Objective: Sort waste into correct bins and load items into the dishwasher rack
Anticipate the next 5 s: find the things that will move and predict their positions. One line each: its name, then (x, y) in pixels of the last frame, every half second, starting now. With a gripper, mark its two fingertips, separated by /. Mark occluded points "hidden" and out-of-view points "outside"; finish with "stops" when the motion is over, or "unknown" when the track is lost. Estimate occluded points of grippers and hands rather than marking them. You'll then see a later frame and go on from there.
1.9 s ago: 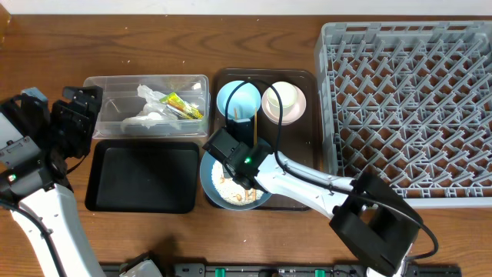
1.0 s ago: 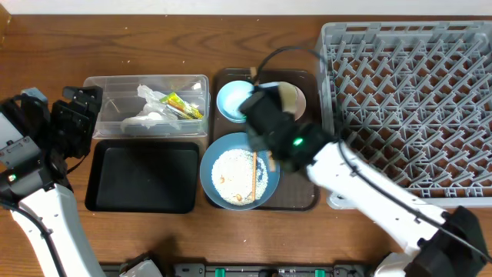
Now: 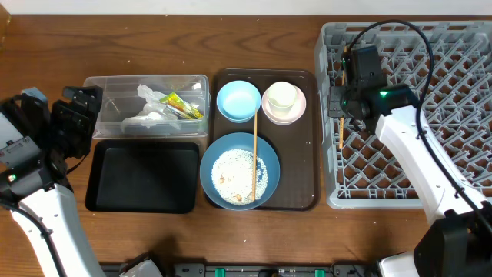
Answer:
robot's right gripper: (343, 101)/(343, 101) (345, 101)/(345, 101) (343, 105)/(345, 105) (338, 105)/(350, 105) (300, 104)/(312, 106) (245, 139)/(260, 138) (248, 159)/(261, 157) (247, 156)/(260, 155) (247, 160)/(260, 159) (248, 163)/(261, 162) (250, 162)/(257, 161)

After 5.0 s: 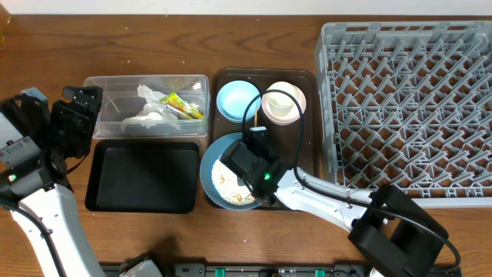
wooden chopstick: (254, 155) (254, 153) (274, 114) (352, 88) (350, 96) (340, 112) (337, 119) stops
robot's right gripper: (251, 162)/(257, 161) (254, 160)/(254, 160) (276, 121)/(276, 121) (353, 96)/(353, 96) (347, 104)/(347, 104) (339, 108)/(351, 108) (332, 90)/(345, 88) (289, 99)/(301, 93) (272, 86)/(286, 79) (271, 94)/(278, 91) (262, 108)/(269, 105)

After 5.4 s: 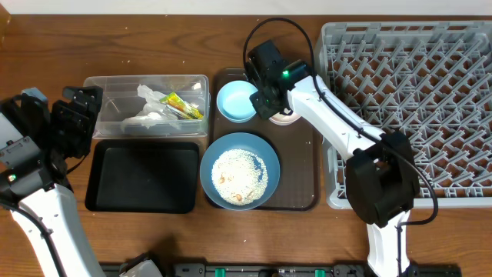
white cup: hidden hidden hidden (334, 53) (321, 66) (322, 65) (319, 54) (331, 48) (338, 47) (336, 45) (337, 49)
robot's right gripper: (266, 106)/(270, 104) (270, 106)/(270, 106) (279, 59)/(279, 59) (335, 50)/(335, 50) (326, 60)/(326, 60) (328, 60)/(328, 60) (327, 57)/(327, 57) (337, 58)/(337, 58) (343, 60)/(343, 60) (339, 57)/(339, 57) (338, 66)/(338, 66)

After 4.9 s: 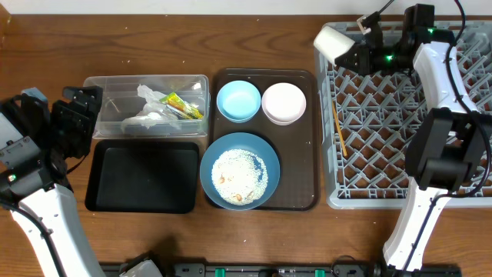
white cup: (334, 45) (343, 64) (340, 63) stops
pink bowl: (284, 104) (284, 104) (284, 104) (284, 104) (284, 104) (283, 106) (284, 108) (287, 111) (291, 114) stops
robot's right gripper: (337, 62)/(337, 62) (344, 82)/(344, 82) (364, 81)/(365, 81) (310, 79)/(315, 77) (276, 105)/(285, 98) (274, 117)/(282, 111) (287, 126)/(295, 120) (303, 123)/(312, 118) (284, 117)/(293, 114) (268, 127)/(276, 123) (271, 131)/(278, 127)

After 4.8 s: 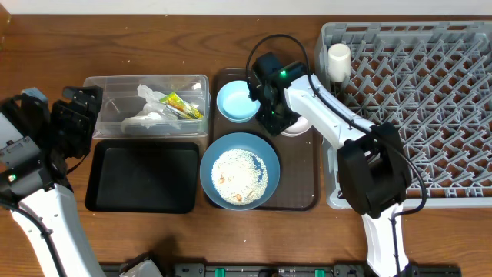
pink bowl: (292, 115) (292, 115) (293, 119) (295, 105) (323, 75) (331, 87) (338, 81) (341, 78) stops
robot's right gripper: (271, 132)/(278, 128) (274, 133)/(279, 130) (277, 131)/(277, 131) (271, 105)/(271, 105) (324, 79)/(324, 79) (334, 92)/(334, 92) (345, 87)/(345, 87) (348, 90)/(348, 90) stops

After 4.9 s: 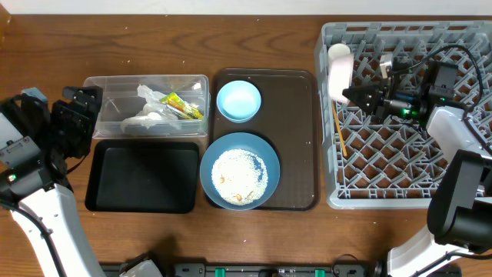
pink bowl: (341, 78) (338, 72) (335, 80) (345, 81) (365, 80) (373, 81) stops
robot's right gripper: (345, 91)/(345, 91) (347, 84)/(347, 84) (344, 92)/(344, 92) (352, 97)/(352, 97) (382, 97)/(383, 96) (391, 98)/(391, 99) (384, 79)/(386, 79) (360, 77)/(364, 77) (384, 100)/(387, 99) (349, 92)/(352, 91) (264, 114)/(268, 111)

